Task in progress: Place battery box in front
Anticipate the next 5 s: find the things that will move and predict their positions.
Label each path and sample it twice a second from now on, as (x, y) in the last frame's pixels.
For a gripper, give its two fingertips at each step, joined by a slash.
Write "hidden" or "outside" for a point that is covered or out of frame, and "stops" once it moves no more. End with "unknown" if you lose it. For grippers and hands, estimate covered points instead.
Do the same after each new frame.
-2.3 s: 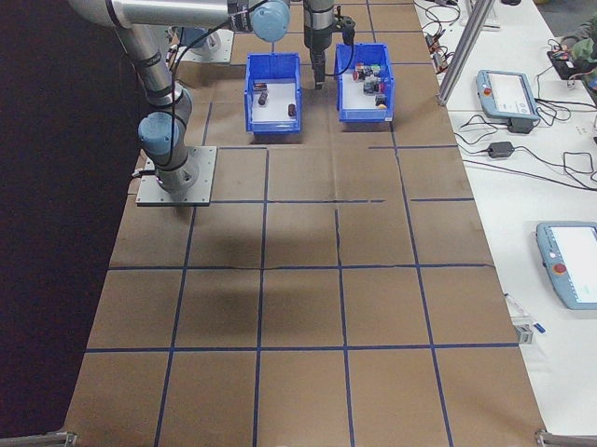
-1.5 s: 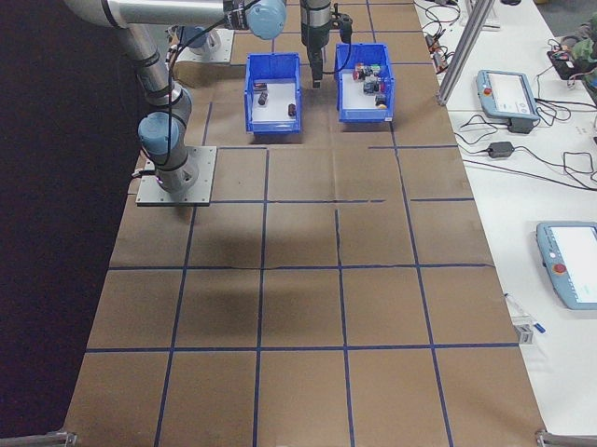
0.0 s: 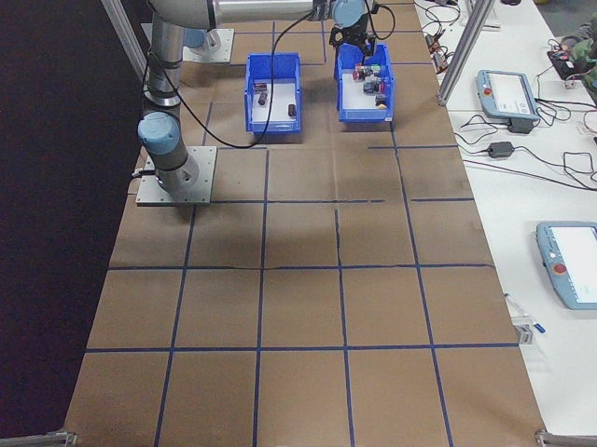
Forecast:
blue bin with push buttons: (365, 84) (365, 84) (365, 84) (365, 83) (366, 82) (368, 82) (385, 103) (399, 123) (389, 141) (379, 158) (365, 165)
blue bin with dark batteries: (273, 93) (273, 93) (273, 93) (273, 93) (273, 93) (273, 93) (273, 93) (275, 91) (285, 77) (295, 63) (322, 65)
right gripper: (366, 59)/(337, 54) (363, 61)/(335, 58) (360, 62)/(333, 62) (355, 64)/(334, 64) (350, 66)/(337, 66) (346, 68)/(340, 68) (363, 86)/(357, 86) (376, 103)/(371, 103) (364, 122)/(359, 122) (353, 141)/(347, 141) (338, 148)/(332, 148)
left gripper: outside outside (245, 40)/(271, 45) (244, 47)/(269, 50) (241, 60)/(266, 61) (239, 72)/(264, 72) (243, 76)/(257, 76) (248, 77)/(253, 77) (258, 64)/(263, 64) (269, 51)/(274, 51) (296, 51)/(301, 51)

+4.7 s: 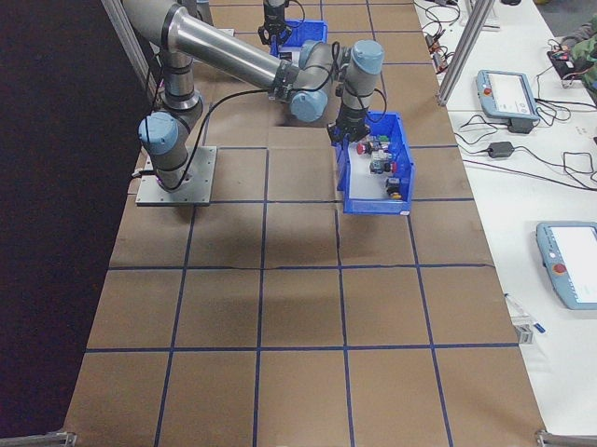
blue bin with push buttons: (376, 164) (359, 165) (344, 167) (343, 167) (324, 156) (305, 146) (295, 126) (289, 103) (286, 95) stops
blue bin with dark batteries: (298, 59) (334, 68) (368, 77) (372, 82) (371, 85) stops
right gripper: (349, 147)/(343, 147) (332, 149)/(326, 149) (316, 150)/(311, 150) (315, 150)/(310, 150) (298, 139)/(292, 139) (280, 127)/(274, 127) (272, 109)/(266, 109) (266, 88)/(261, 88) (267, 80)/(258, 79) (273, 81)/(257, 79) (280, 81)/(257, 78)
left gripper: (272, 47)/(277, 47) (308, 54)/(313, 54) (342, 61)/(347, 61) (348, 66)/(353, 66) (338, 49)/(352, 51) (328, 31)/(351, 35) outside outside outside outside outside

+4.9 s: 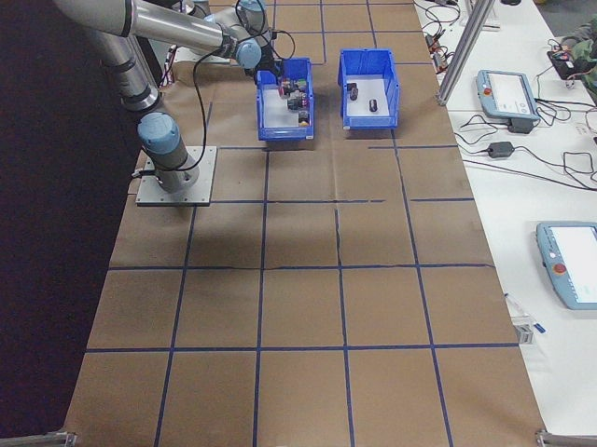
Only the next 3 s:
right gripper: (278, 81)/(256, 78) (294, 79)/(269, 75) (310, 82)/(287, 74) (326, 91)/(314, 76) (327, 88)/(325, 74) stops

